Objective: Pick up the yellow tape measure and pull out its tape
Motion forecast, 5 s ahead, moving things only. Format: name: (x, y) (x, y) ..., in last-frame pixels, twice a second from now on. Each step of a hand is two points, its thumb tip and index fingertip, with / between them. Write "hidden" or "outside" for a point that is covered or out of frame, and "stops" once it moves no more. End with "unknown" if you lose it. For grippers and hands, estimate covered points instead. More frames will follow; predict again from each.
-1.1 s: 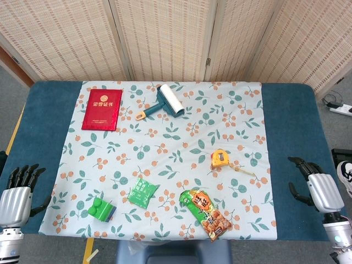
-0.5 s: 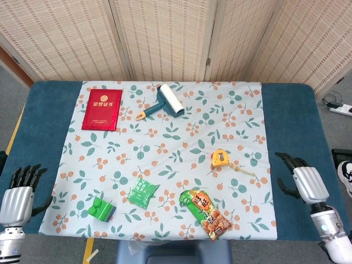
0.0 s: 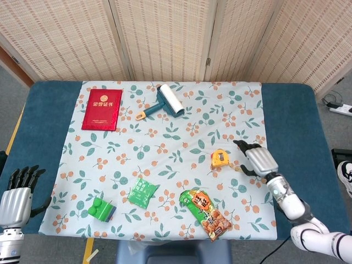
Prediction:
yellow tape measure: (220, 158) (220, 158) (220, 158) (220, 158) (214, 153) (198, 148) (176, 147) (167, 149) stops
left robot hand: (51, 197)/(46, 169) (51, 197)/(45, 169) (49, 197)/(44, 169) (52, 194)/(46, 166) (83, 176)/(81, 148) (134, 160)/(139, 130) (158, 160)/(165, 127) (164, 160)/(171, 127) (164, 159)/(171, 126) (164, 158)/(170, 126) (163, 157)/(169, 126)
right robot hand: (241, 165)/(233, 141) (229, 167)/(218, 143) (223, 167)/(212, 146) (220, 166)/(212, 149) (212, 162)/(209, 144) (195, 156)/(193, 137) (174, 156)/(172, 136) (166, 160)/(164, 139) (163, 163)/(161, 140) stops

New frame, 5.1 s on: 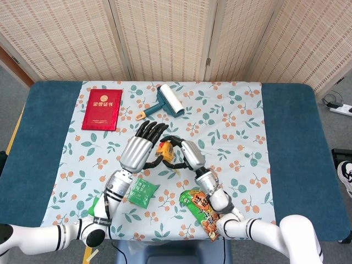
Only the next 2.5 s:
yellow tape measure: (165, 151) (167, 150) (168, 149) (178, 149) (199, 152) (222, 158)
left robot hand: (162, 156)/(168, 126) (159, 152)/(166, 134) (157, 150)/(161, 143) (148, 143)/(151, 141) (123, 129)/(126, 128) (97, 120)/(100, 118)
right robot hand: (163, 161)/(161, 141) (163, 160)/(161, 140) (165, 158)/(163, 139) (175, 158)/(173, 139) (197, 162)/(194, 142) (219, 167)/(217, 148)

